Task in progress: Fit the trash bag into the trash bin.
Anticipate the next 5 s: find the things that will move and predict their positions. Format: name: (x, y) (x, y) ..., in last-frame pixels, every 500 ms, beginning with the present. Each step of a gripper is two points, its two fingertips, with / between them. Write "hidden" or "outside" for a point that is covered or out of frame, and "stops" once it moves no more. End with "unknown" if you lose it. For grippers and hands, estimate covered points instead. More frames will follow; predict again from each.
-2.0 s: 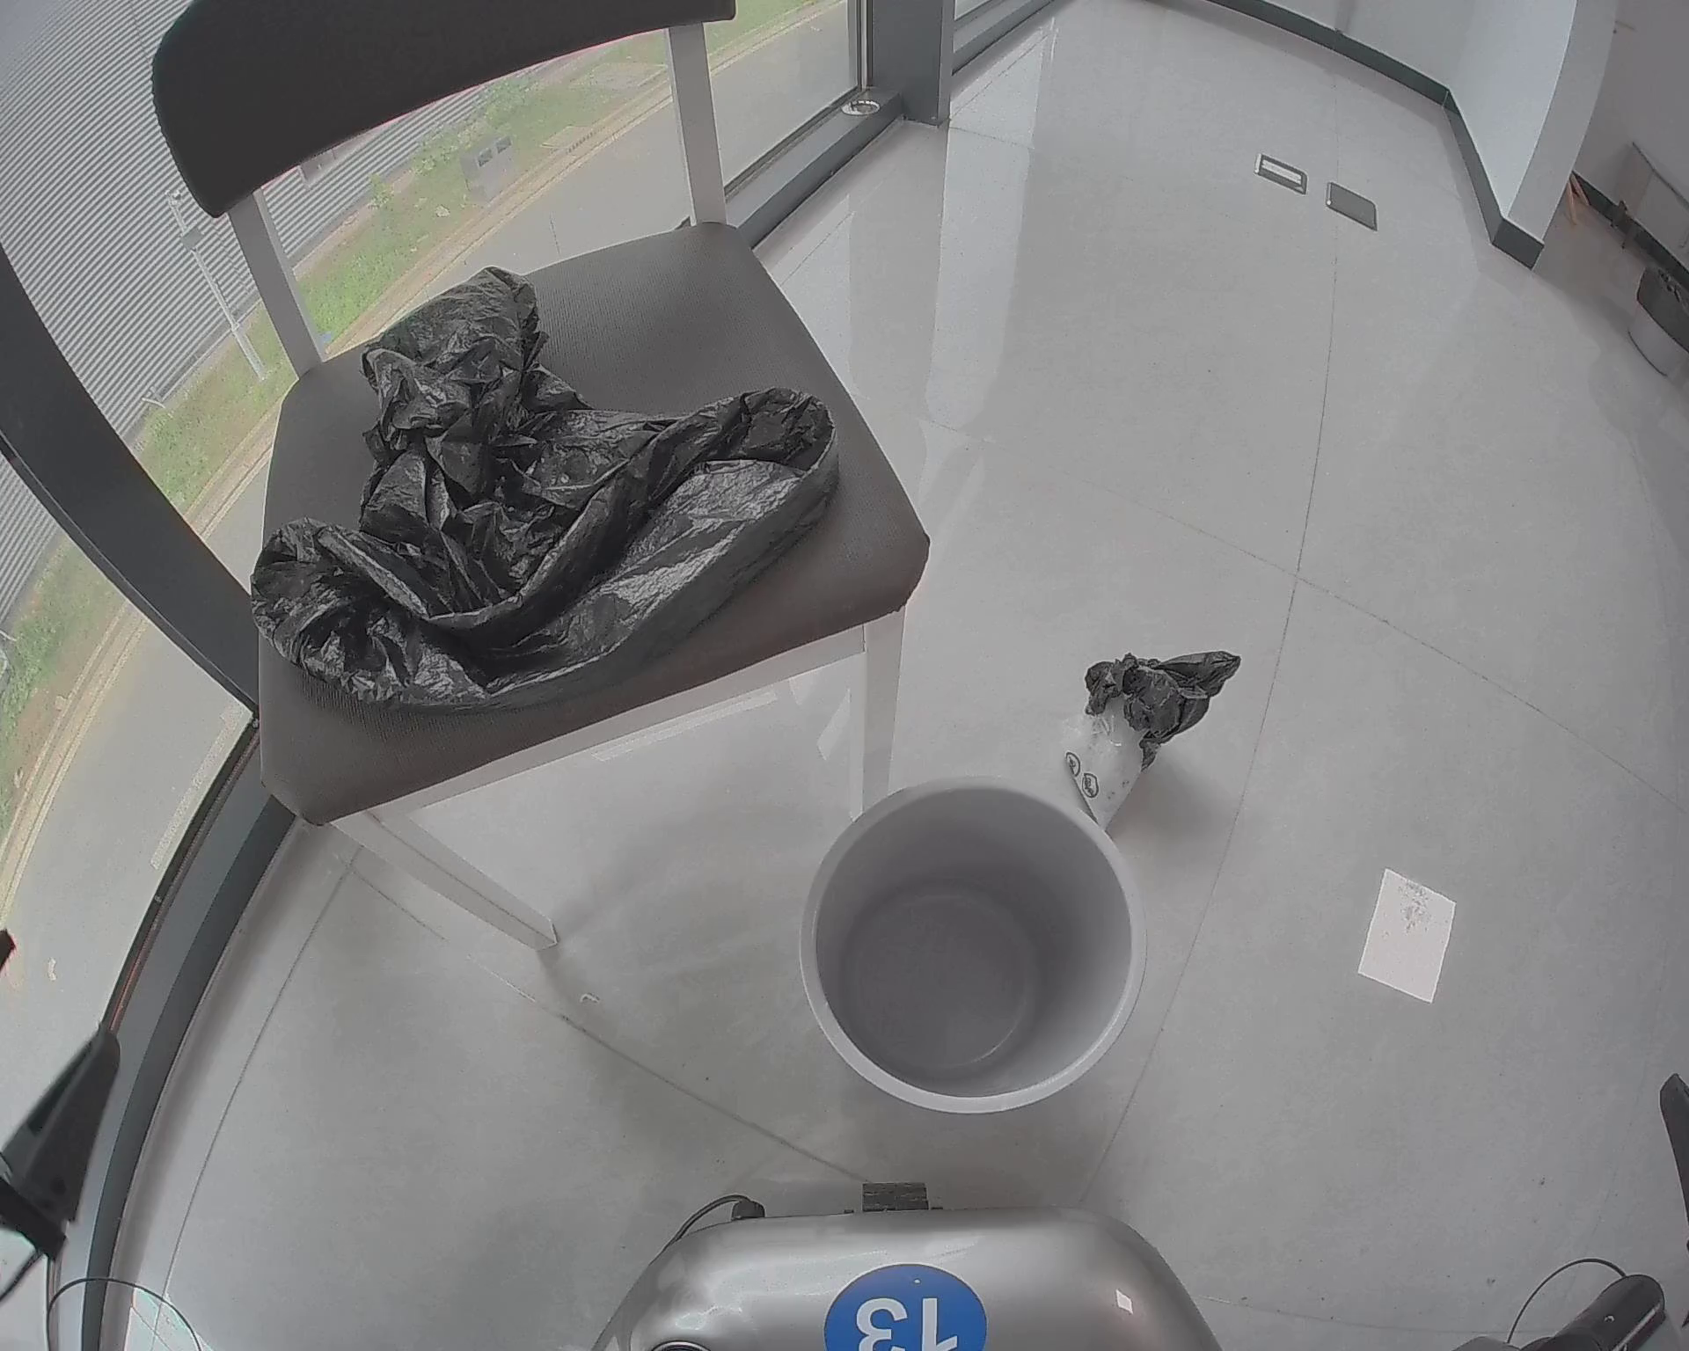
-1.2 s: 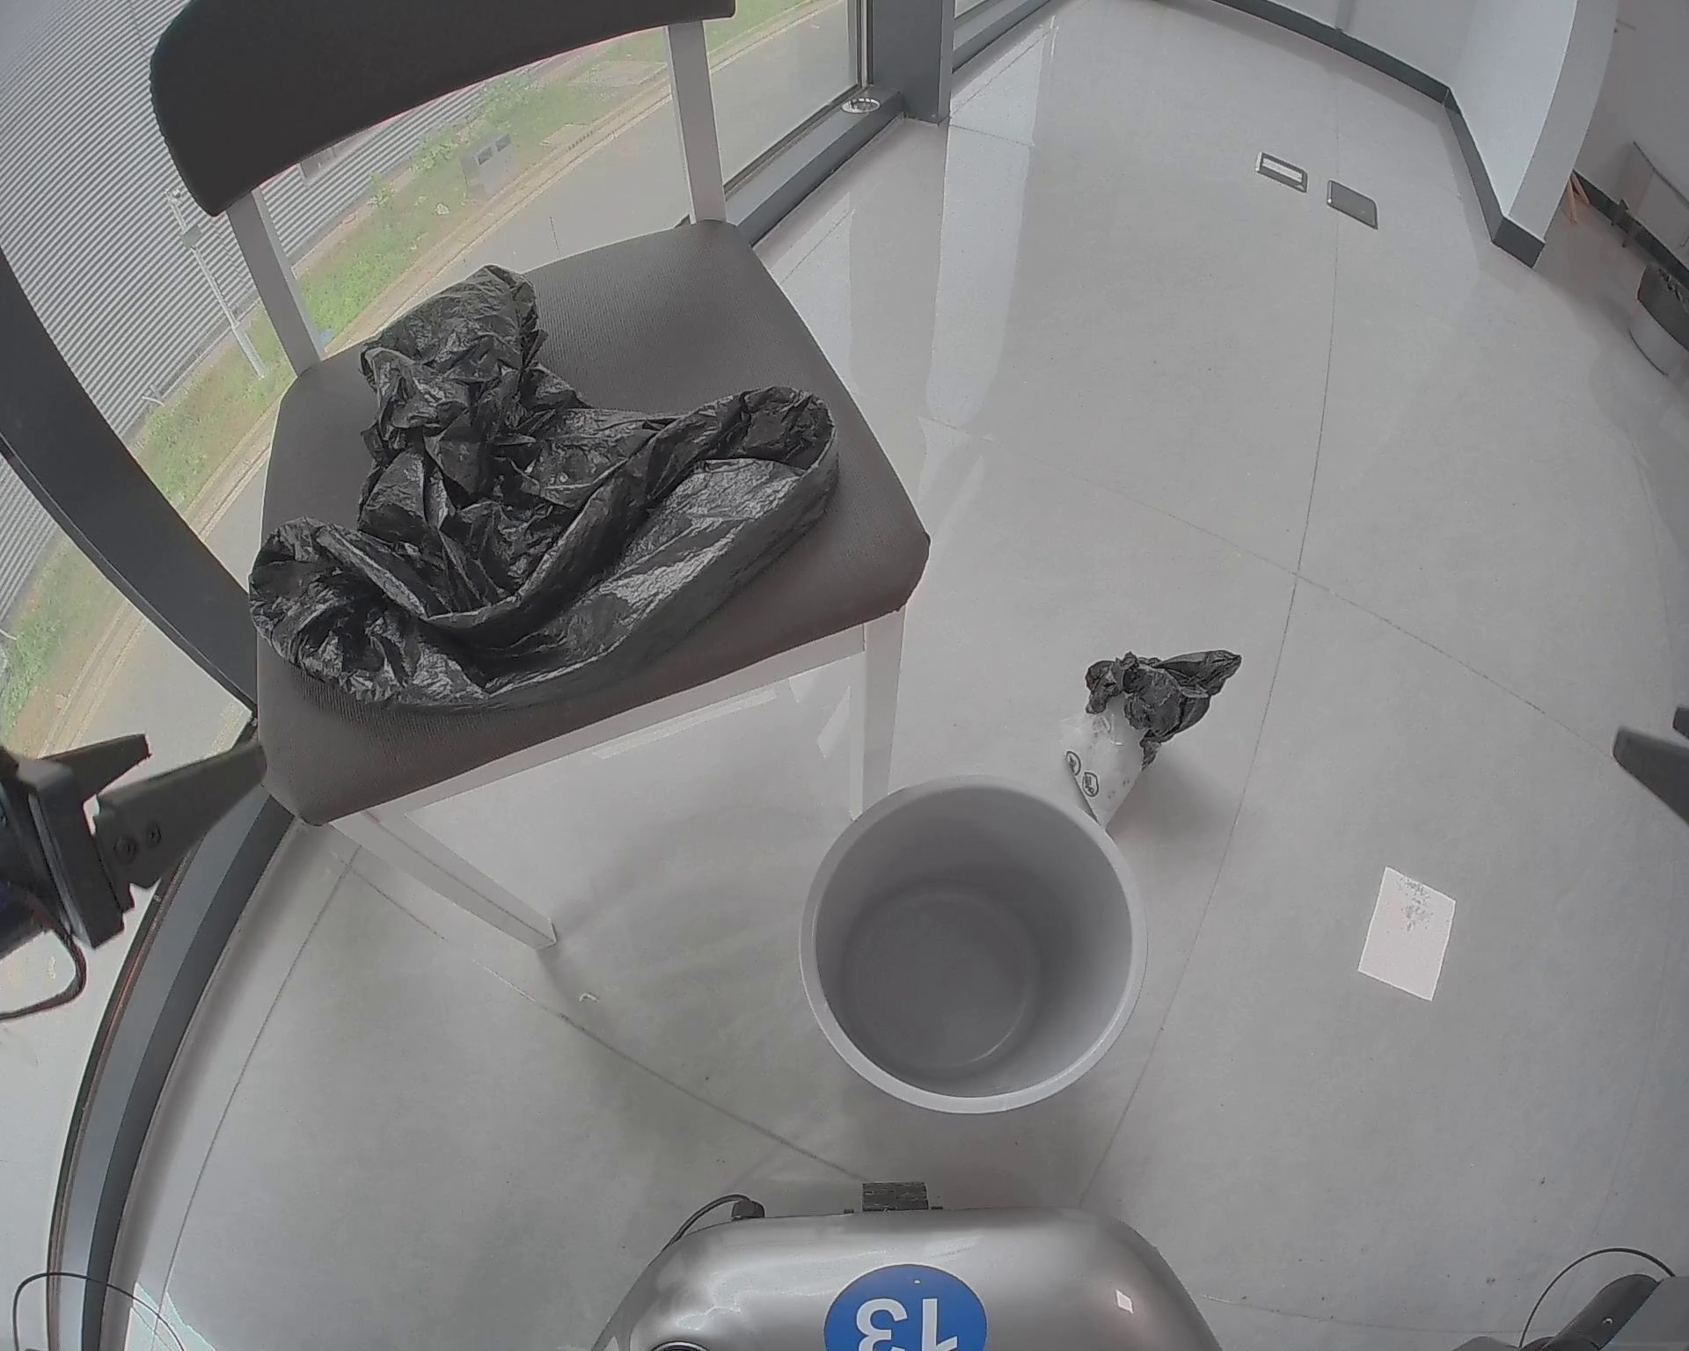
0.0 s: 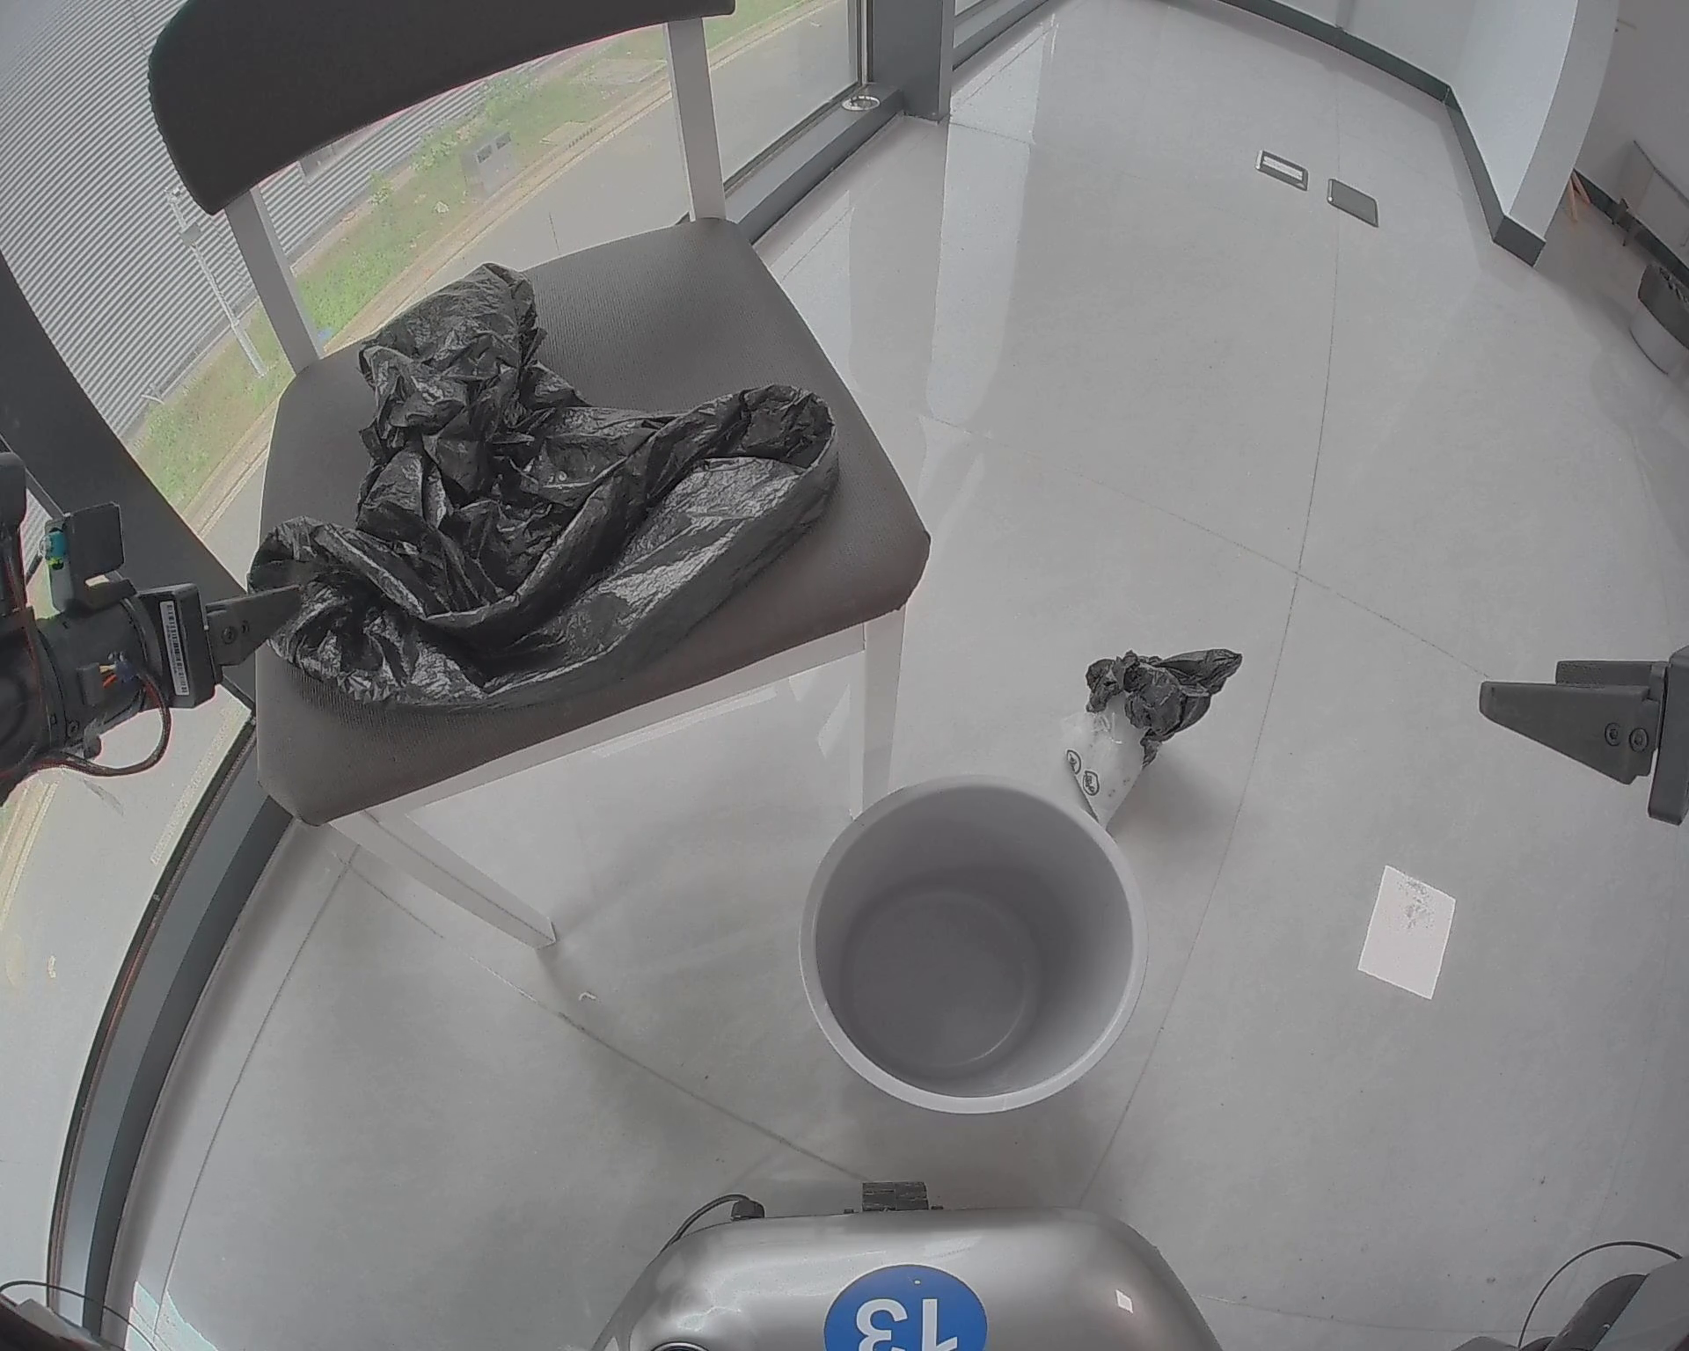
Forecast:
black trash bag: (531, 520) (531, 520) (531, 520) (532, 520) (534, 520) (538, 520) (562, 511) stops
robot's left gripper: (188, 612)/(297, 606) (205, 610)/(312, 599) (238, 615)/(345, 597) (262, 606)/(369, 582) (310, 602)/(324, 600) (321, 597)/(326, 596) (349, 575)/(354, 574) (354, 564)/(359, 563) (355, 564)/(360, 562) (352, 553)/(357, 551) (361, 537)/(366, 535)
robot's right gripper: (1488, 696)/(1561, 678) (1498, 702)/(1566, 678) (1521, 707)/(1583, 681) (1532, 707)/(1592, 680) (1548, 699)/(1605, 674) (1534, 654)/(1595, 639) (1404, 424)/(1496, 450) (1206, 362)/(1317, 372) (952, 304)/(1080, 312) (842, 385)/(975, 378) (809, 539)/(933, 515)

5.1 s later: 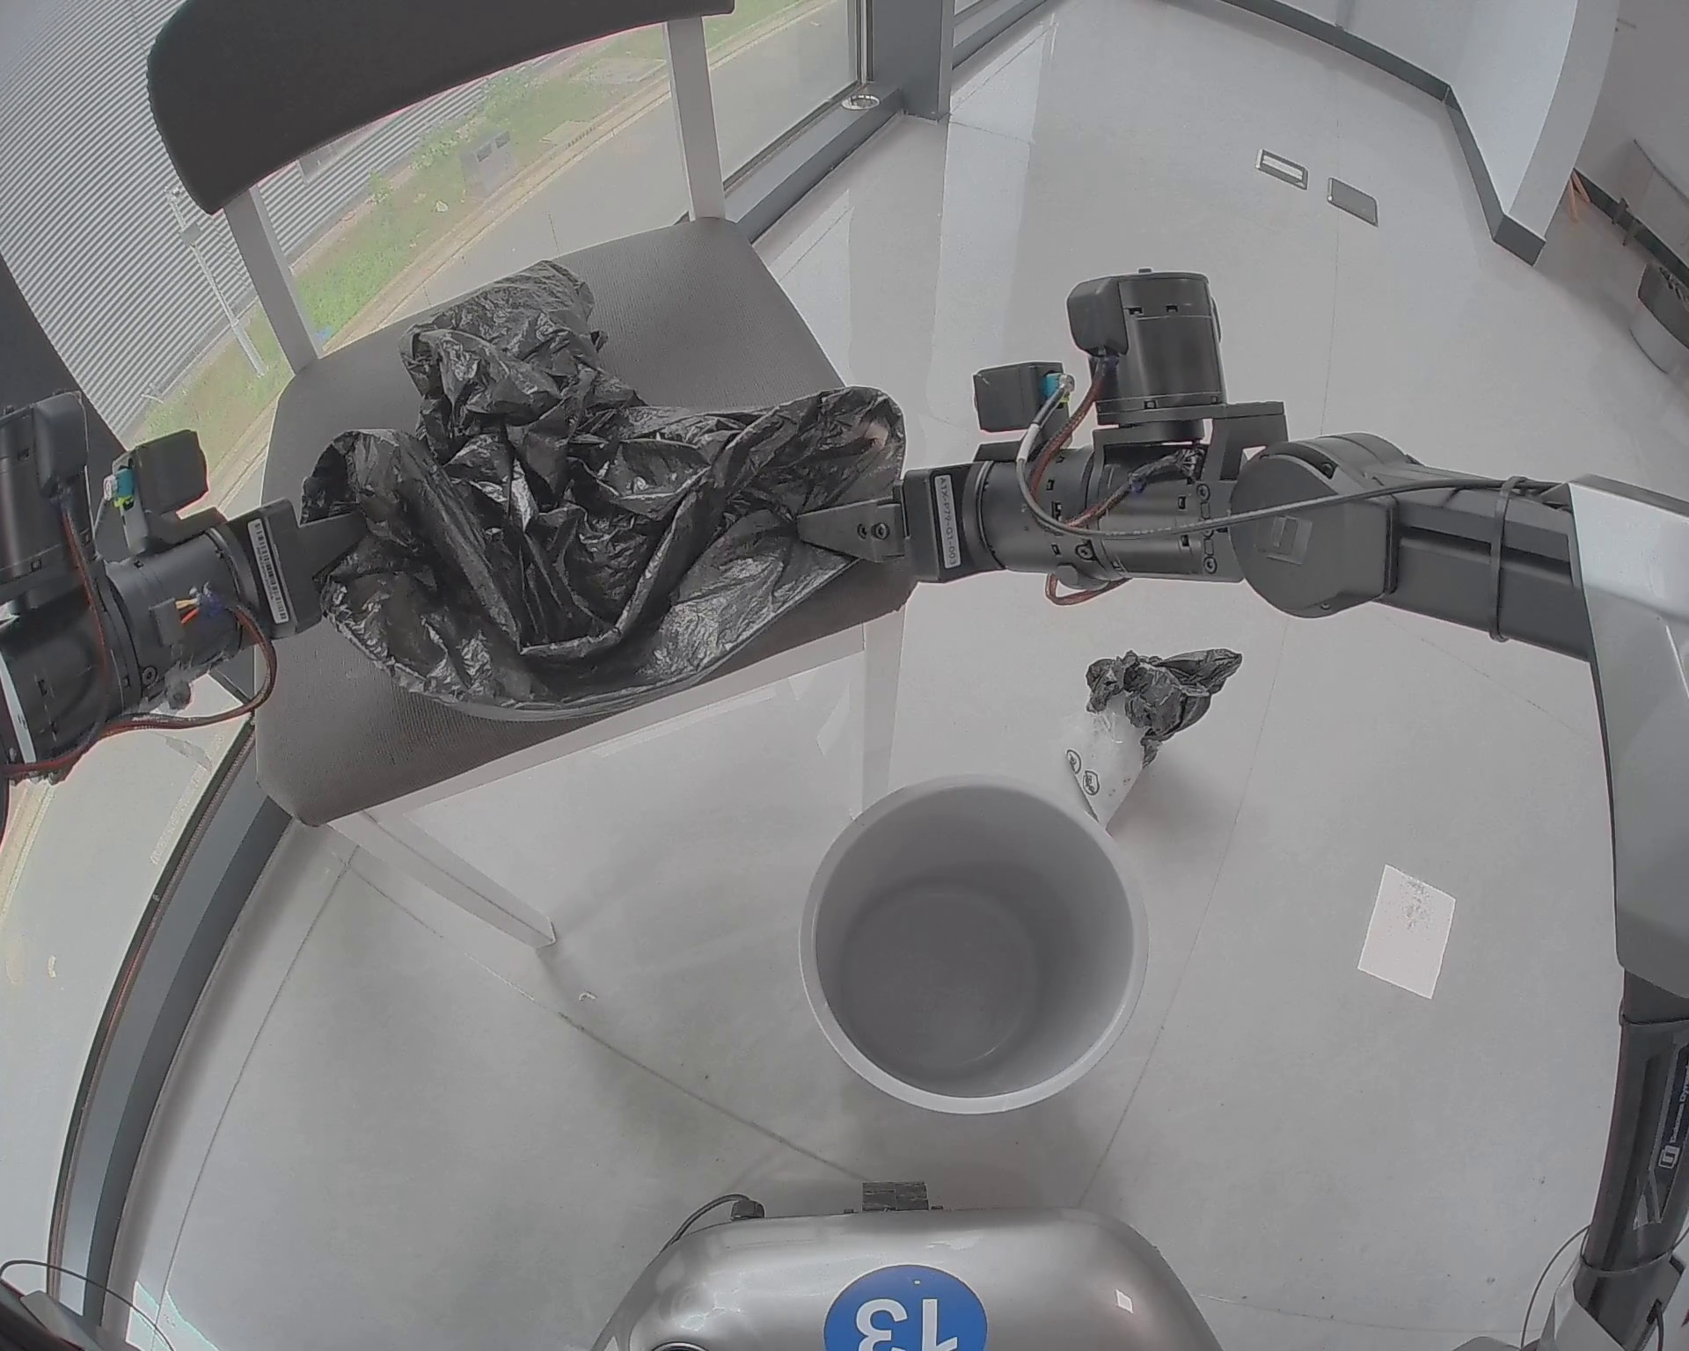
black trash bag: (575, 512) (578, 512) (578, 512) (583, 512) (596, 512) (606, 530) (611, 575) (615, 620) (613, 701) (614, 661) (579, 584)
robot's left gripper: (360, 531)/(365, 530) (363, 521)/(368, 519) (364, 520)/(369, 518) (362, 505)/(367, 504) (365, 488)/(370, 487) (377, 496)/(383, 495) (400, 628)/(405, 627) (380, 638)/(385, 637) (406, 730)/(411, 730) (417, 582)/(421, 579) (430, 271)/(433, 263)
robot's right gripper: (808, 555)/(932, 530) (830, 520)/(957, 496) (834, 513)/(961, 490) (884, 532)/(912, 527) (894, 528)/(915, 524) (924, 546)/(937, 543) (992, 545)/(1002, 543) (1015, 484)/(1025, 483) (1043, 513)/(1053, 511) stops

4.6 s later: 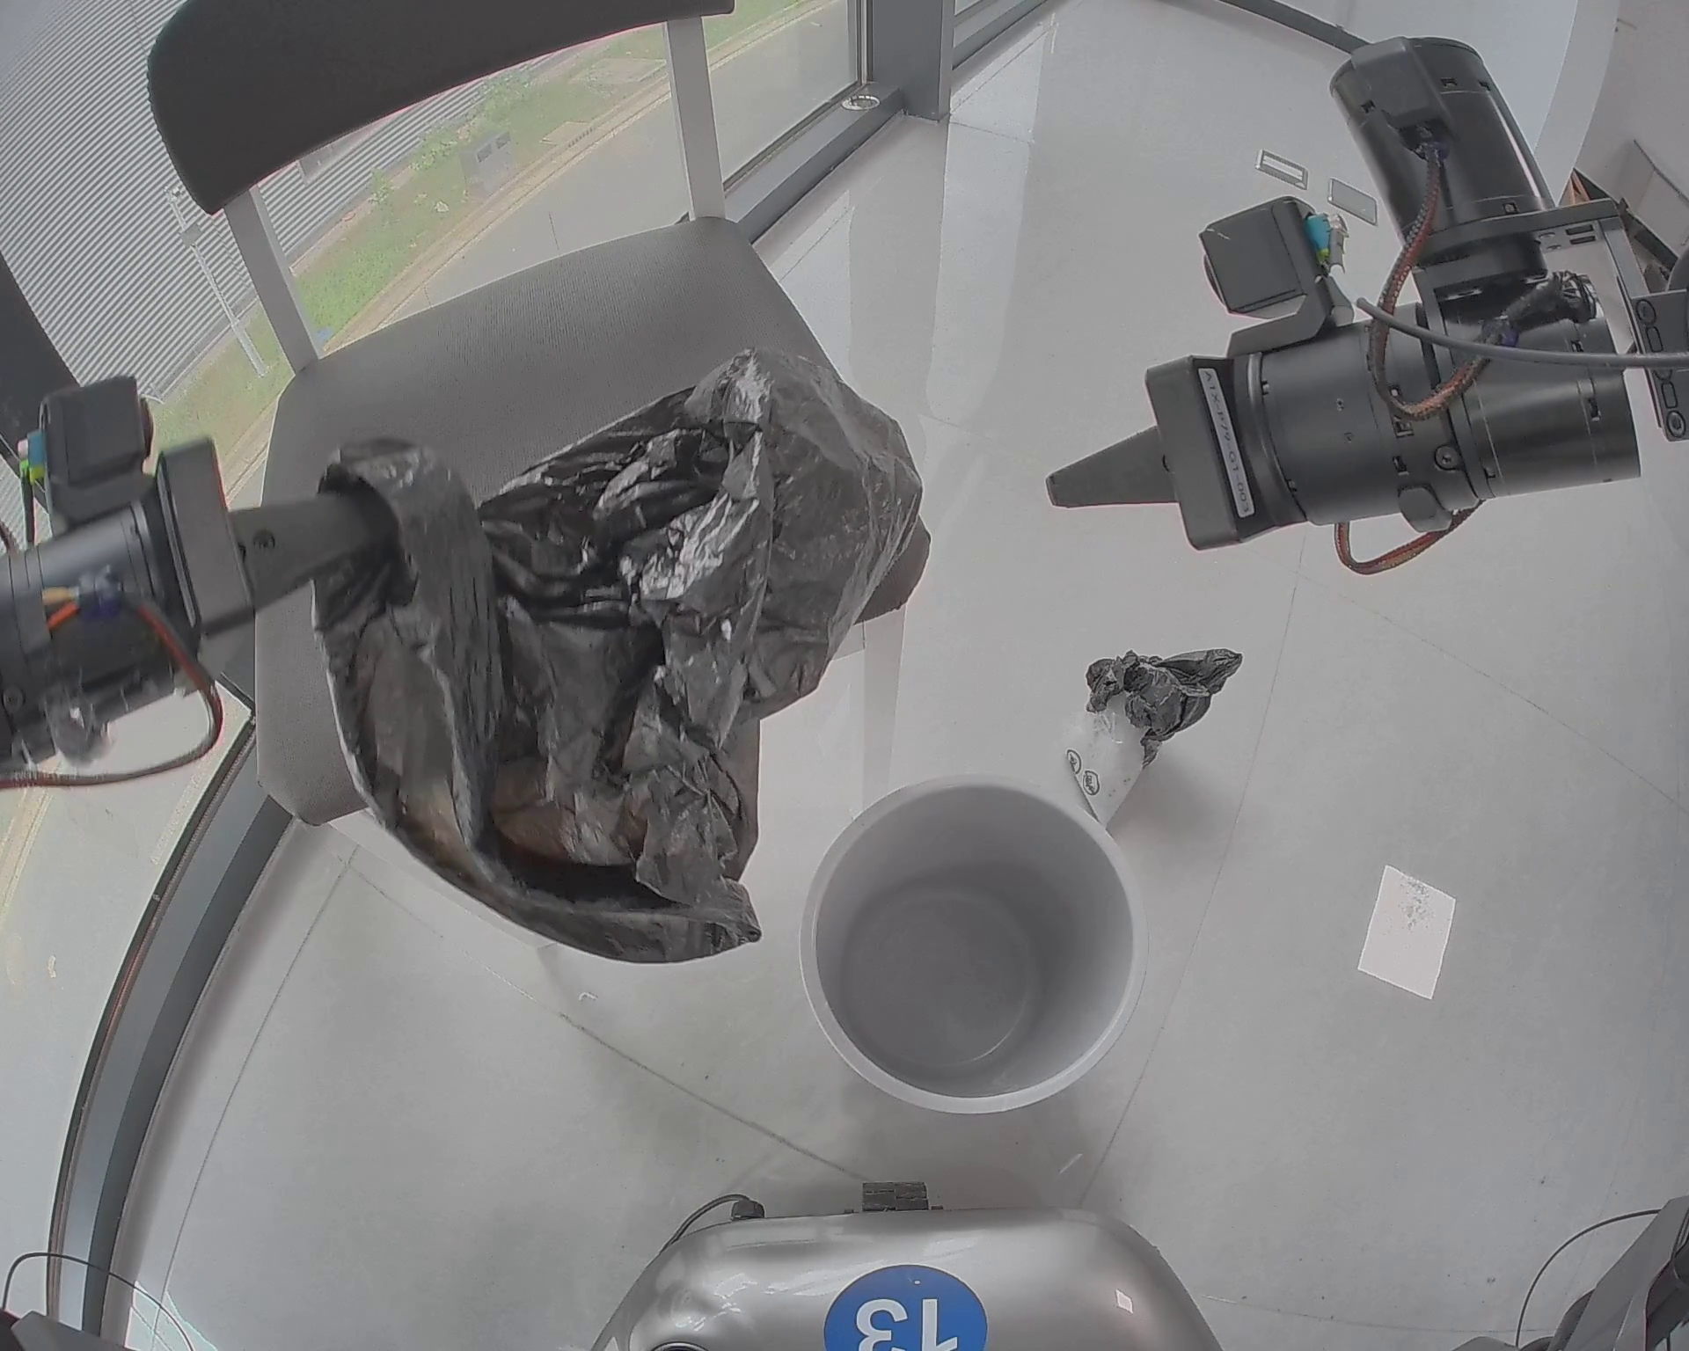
black trash bag: (615, 646) (570, 568) (524, 490) (480, 429) (504, 447) (522, 449) (527, 403) (530, 345) (553, 337) (560, 363) (562, 370)
robot's left gripper: (415, 514)/(419, 510) (435, 233)/(438, 225) (361, 155)/(365, 148) (268, 146)/(271, 139) (317, 167)/(320, 160) (350, 156)/(354, 150) (364, 132)/(367, 125) (380, 51)/(383, 44) (442, 26)/(445, 20) (439, 102)/(442, 95) (433, 101)/(436, 95)
robot's right gripper: (1057, 497)/(1066, 496) (1048, 503)/(1058, 501) (1055, 527)/(1065, 525) (1060, 546)/(1070, 543) (1001, 531)/(1036, 520) (797, 665)/(984, 577) (700, 628)/(864, 539) (605, 703)/(756, 610) (579, 721)/(739, 623) (602, 747)/(745, 634) (633, 770)/(761, 653)

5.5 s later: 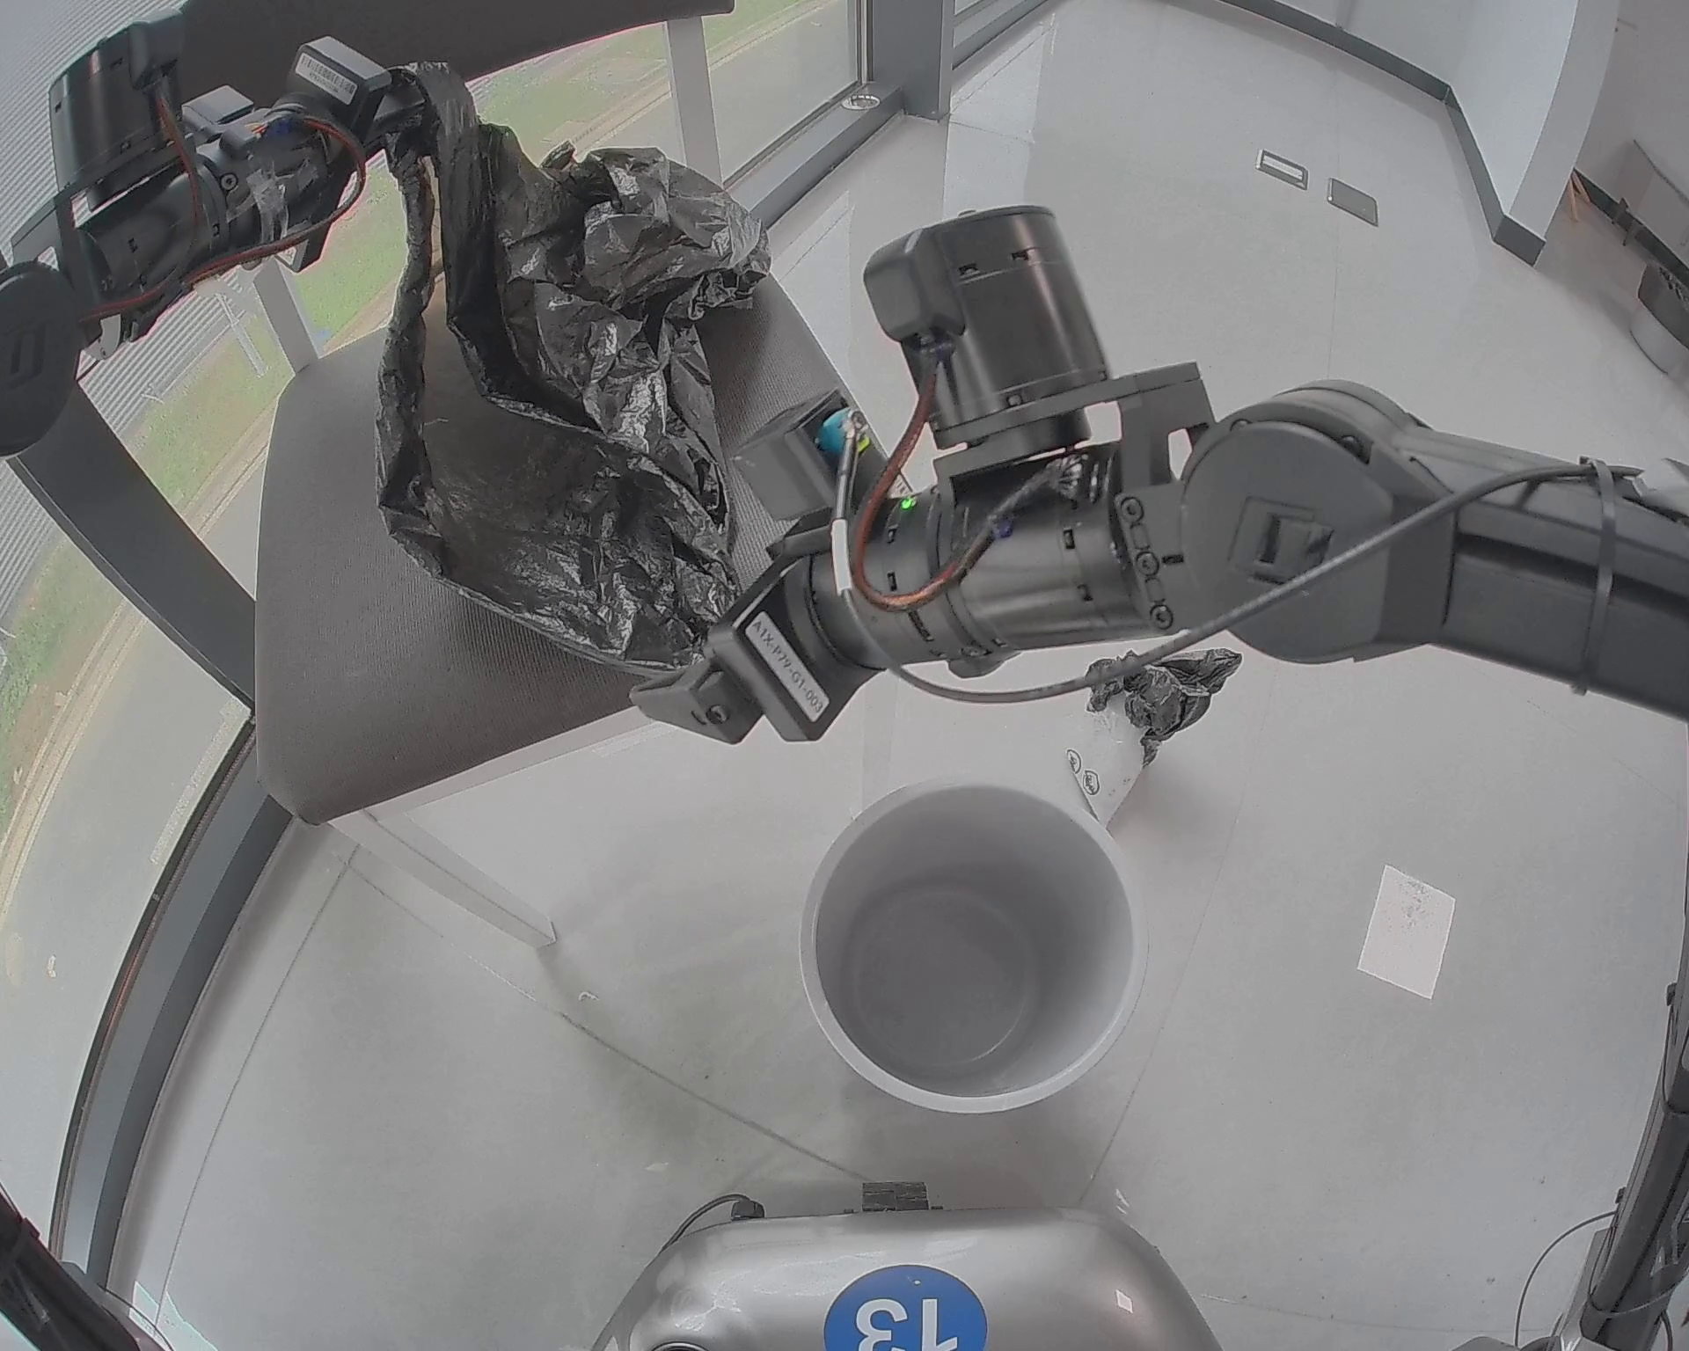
black trash bag: (562, 372) (562, 367) (606, 428) (650, 490) (694, 551) (802, 691) (854, 813) (907, 921) (960, 995) (995, 1119) (1077, 1106)
robot's left gripper: (425, 108)/(428, 101) (429, 101)/(432, 95) (429, 95)/(432, 88) (433, 84)/(436, 78) (542, 239)/(546, 232) (667, 440)/(673, 433) (745, 596)/(753, 591) (846, 683)/(855, 680) (961, 904)/(972, 905) (1056, 1099)/(1067, 1102) (1093, 1015)/(1102, 1016)
robot's right gripper: (645, 696)/(777, 563) (651, 671)/(782, 543) (666, 707)/(690, 681) (692, 721)/(701, 712) (904, 895)/(913, 888) (1133, 842)/(1144, 835) (1240, 1019)/(1249, 1008) (1256, 1055)/(1266, 1044) (1259, 1178)/(1268, 1166) (1310, 1302)/(1317, 1291) (1323, 1220)/(1330, 1213)

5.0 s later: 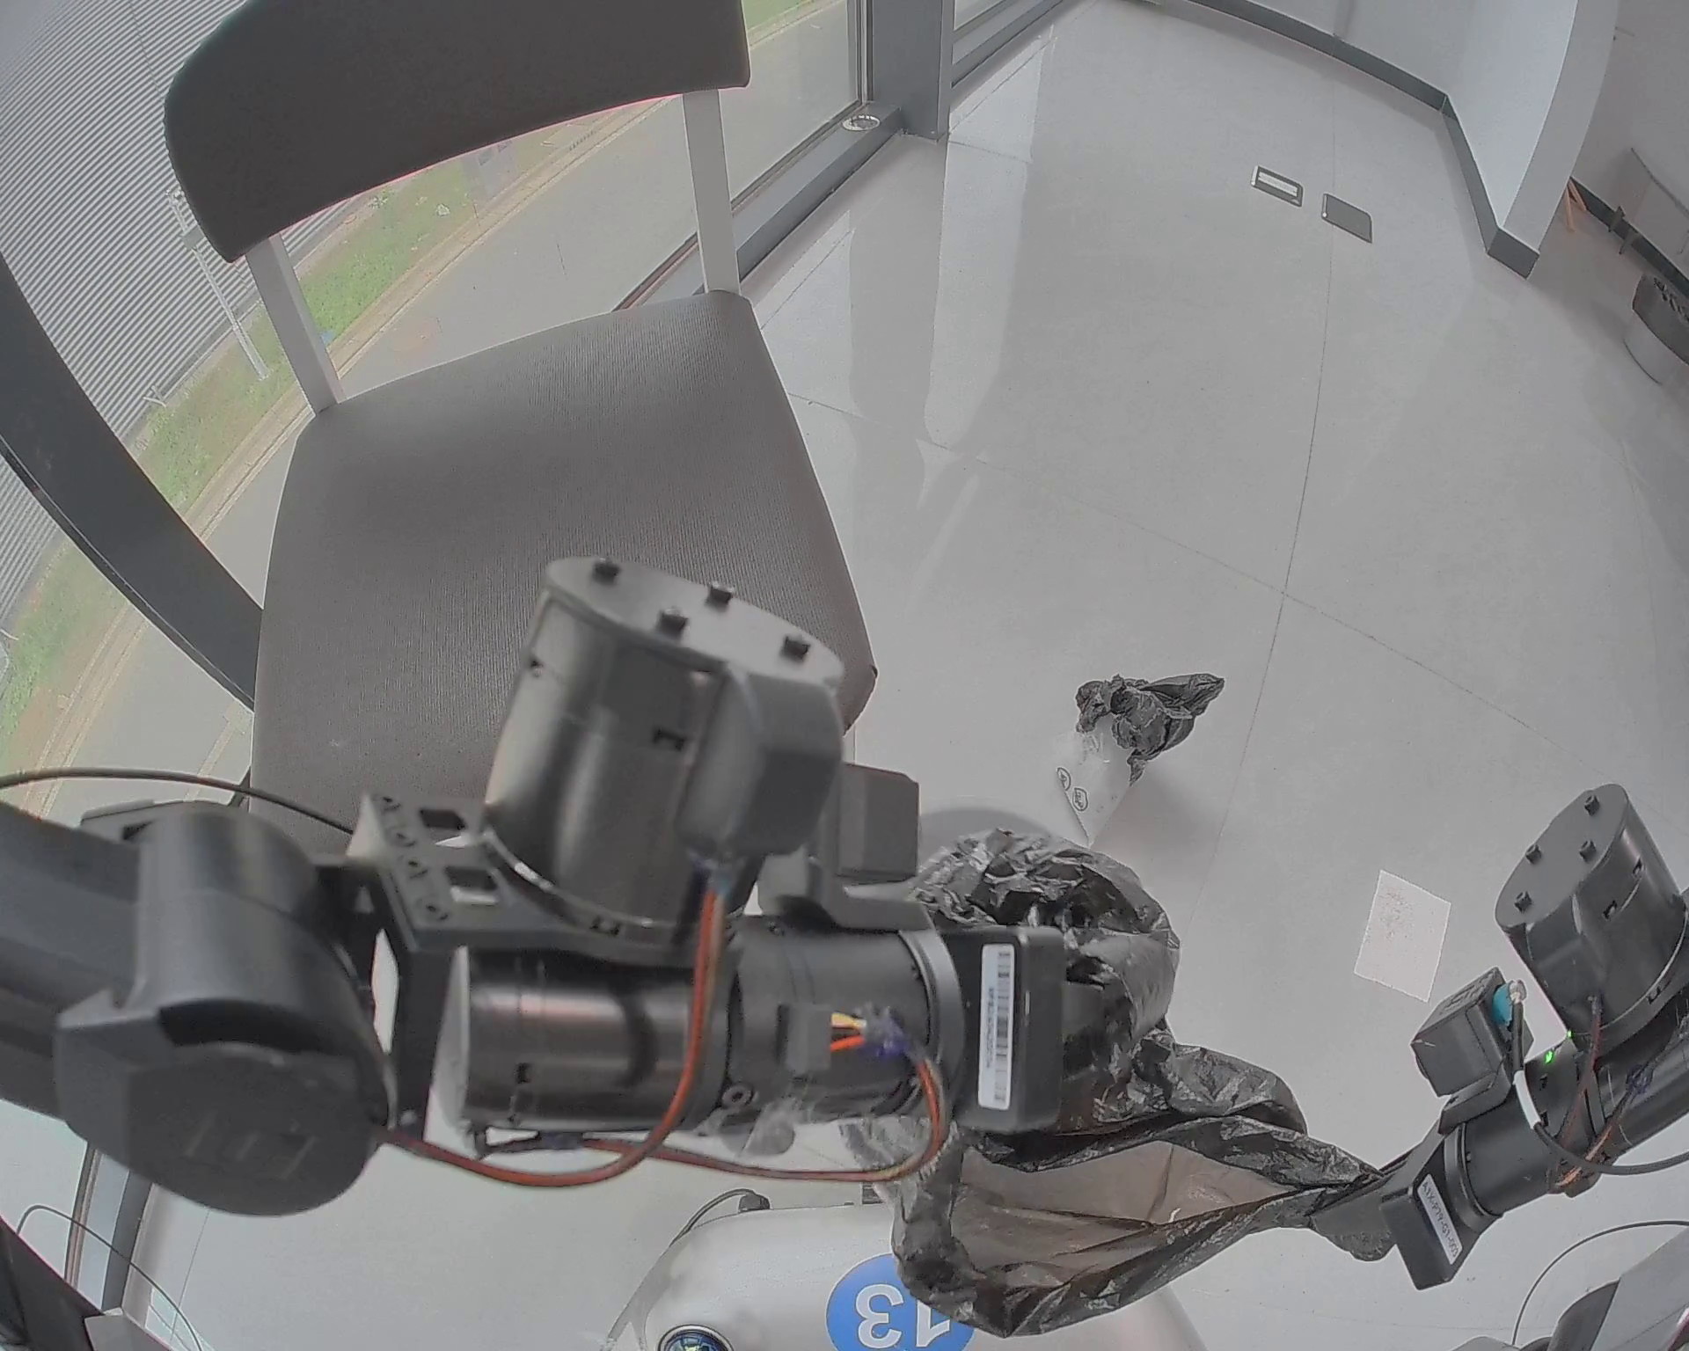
black trash bag: (1077, 1106) (1102, 1101) (1035, 1010) (970, 952) (993, 982) (1004, 977) (981, 973) (987, 979) (974, 1021) (977, 1008) (980, 995)
robot's left gripper: (1093, 1015)/(1102, 1016) (1060, 971)/(1068, 970) (929, 875)/(935, 874) (812, 838)/(818, 836) (882, 869)/(888, 867) (884, 865)/(890, 864) (869, 843)/(874, 841) (872, 846)/(878, 844) (840, 921)/(845, 919) (852, 877)/(857, 875) (874, 882)/(879, 880)
robot's right gripper: (1323, 1220)/(1330, 1213) (1320, 1194)/(1327, 1187) (1274, 1070)/(1281, 1066) (1197, 1034)/(1204, 1030) (1232, 1079)/(1239, 1076) (1208, 1089)/(1215, 1085) (1139, 1133)/(1146, 1129) (1159, 1159)/(1165, 1155) (1105, 1198)/(1202, 1124) (1112, 1190)/(1214, 1112) (1172, 1140)/(1277, 1066)

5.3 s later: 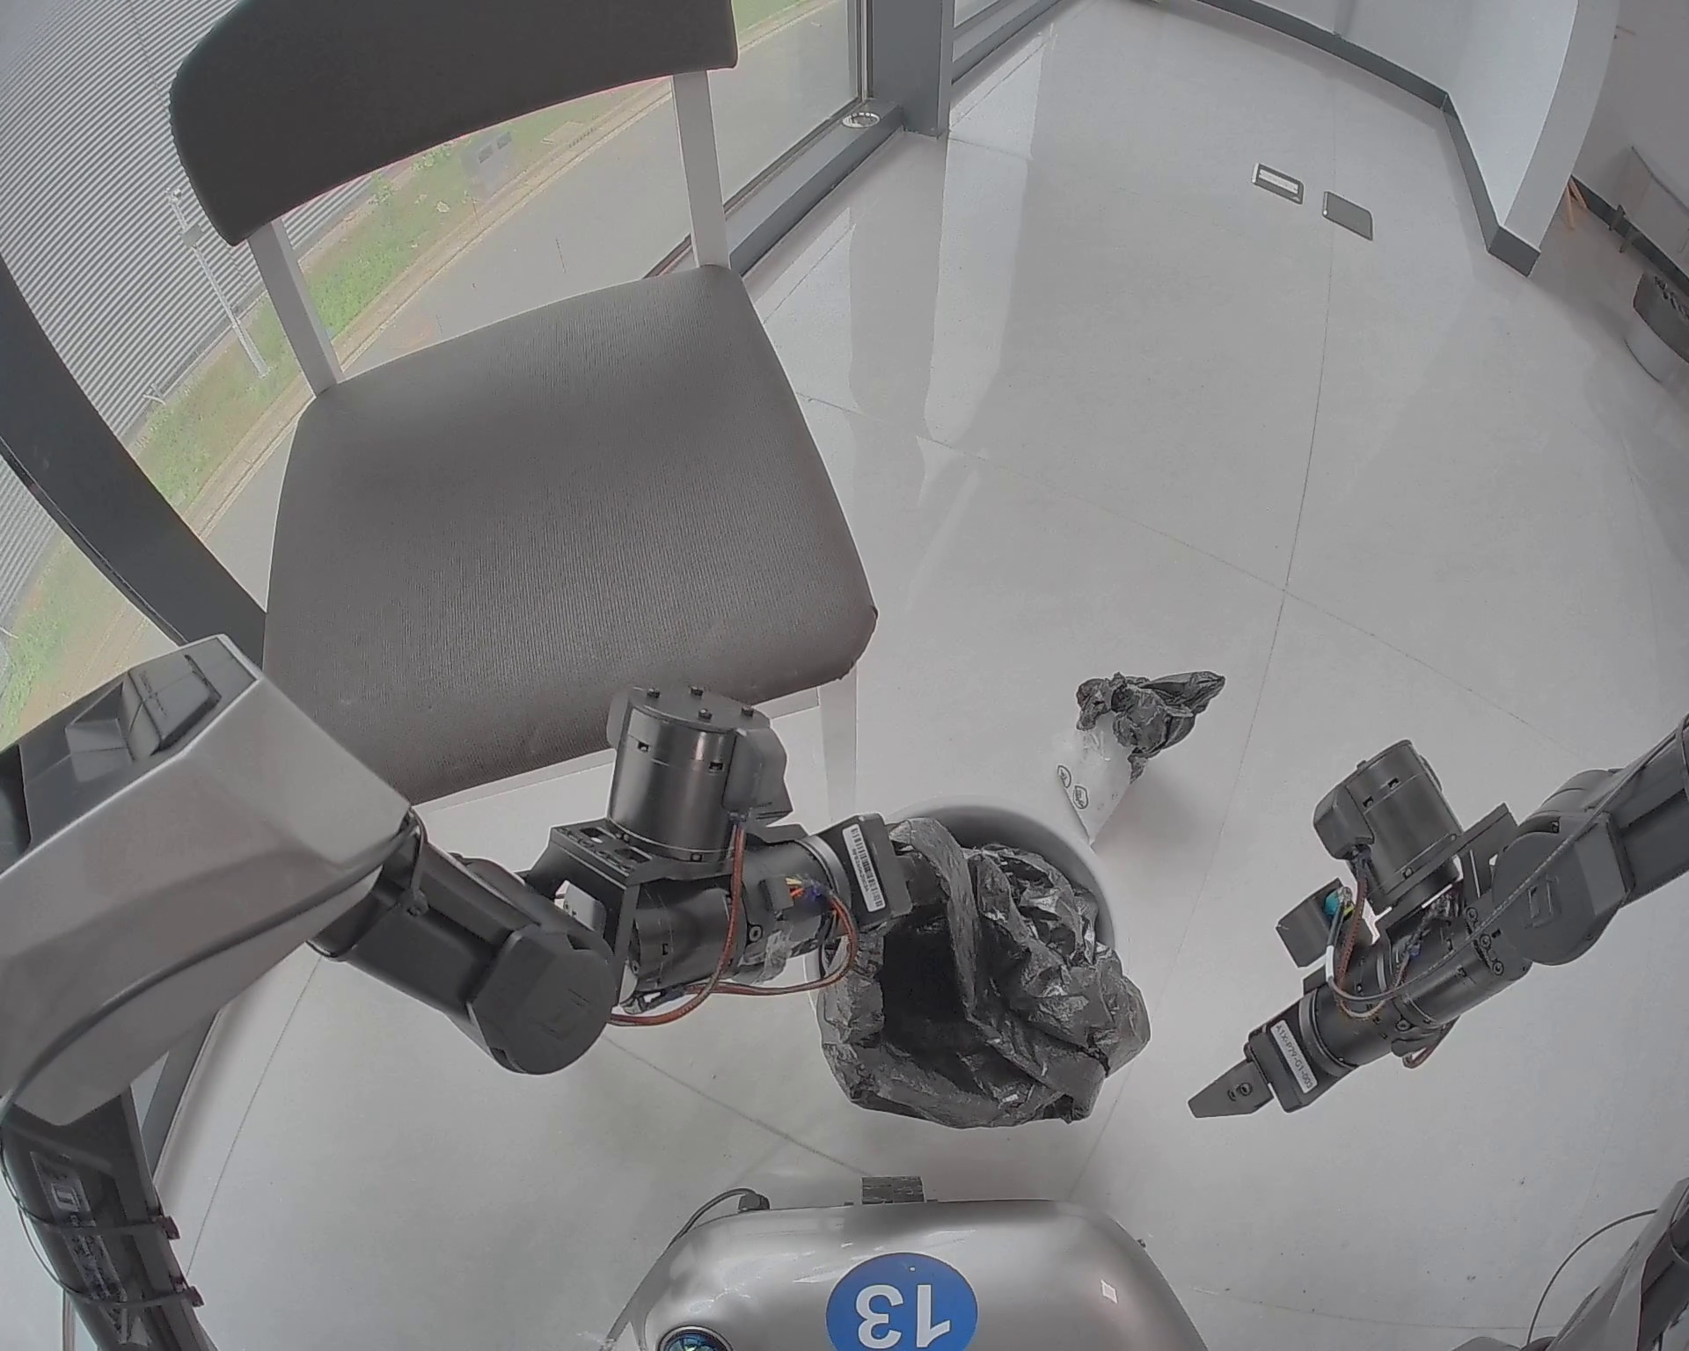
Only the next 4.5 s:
black trash bag: (982, 987) (985, 982) (987, 979) (988, 979) (990, 981) (997, 981) (1033, 990) (1054, 985) (1058, 971) (1027, 937)
robot's left gripper: (910, 867)/(915, 865) (935, 859)/(941, 857) (944, 858)/(949, 856) (948, 862)/(953, 860) (939, 869)/(945, 868) (941, 865)/(947, 863) (956, 858)/(962, 856) (951, 868)/(957, 866) (916, 851)/(922, 849) (861, 808)/(866, 806)
robot's right gripper: (1202, 1107)/(1309, 1036) (1058, 1060)/(1169, 977) (943, 1078)/(1053, 995) (969, 1058)/(1075, 986) (972, 1025)/(1080, 959) (1012, 995)/(1016, 992) (1133, 936)/(1137, 933) (1201, 880)/(1205, 878) (1209, 855)/(1213, 853) (1195, 841)/(1199, 840)

